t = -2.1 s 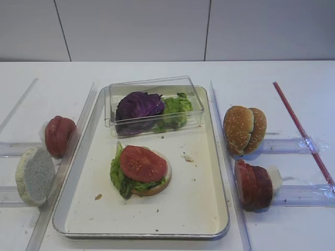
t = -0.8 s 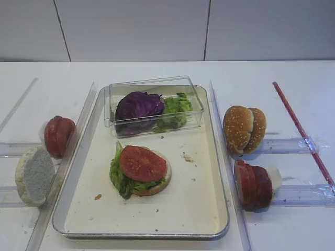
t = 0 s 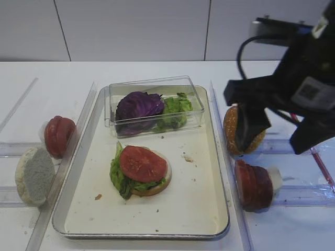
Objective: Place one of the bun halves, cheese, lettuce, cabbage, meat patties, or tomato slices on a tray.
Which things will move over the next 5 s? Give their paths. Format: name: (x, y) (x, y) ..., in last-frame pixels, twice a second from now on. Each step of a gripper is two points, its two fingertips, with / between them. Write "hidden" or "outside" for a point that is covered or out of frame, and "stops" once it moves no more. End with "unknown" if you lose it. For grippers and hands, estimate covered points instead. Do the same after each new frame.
round pink ham slice: (243, 183) (243, 183) (243, 183) (243, 183) (242, 183) (242, 184) (242, 184) (243, 185) (244, 184) (241, 180) (224, 165)
robot's right gripper: (245, 145)/(288, 147) (205, 165)/(243, 163) (205, 167)/(242, 166) (214, 168)/(244, 168) (216, 173)/(244, 174) (218, 174)/(242, 174) (231, 174)/(239, 174) (232, 174)/(240, 174) (234, 175)/(241, 175) (240, 171)/(247, 171) (234, 153)/(241, 152)

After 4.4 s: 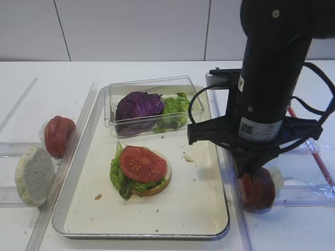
round pink ham slice: (246, 184) (229, 169) (212, 154) (169, 143) (137, 136) (133, 141) (135, 150) (136, 157) (138, 159) (140, 160) (143, 159)
robot's right gripper: (238, 174)/(245, 173) (240, 165)/(247, 165) (219, 135)/(226, 135) (162, 116)/(169, 117) (130, 130)/(136, 132) (139, 137)/(144, 139) (140, 140)/(144, 142) (141, 151)/(146, 153) (139, 151)/(153, 158) (139, 148)/(156, 156) (157, 135)/(175, 141)

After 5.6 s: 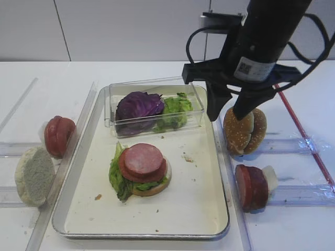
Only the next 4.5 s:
robot's right gripper: (211, 116)/(233, 116) (252, 87)/(275, 86) outside outside outside stops

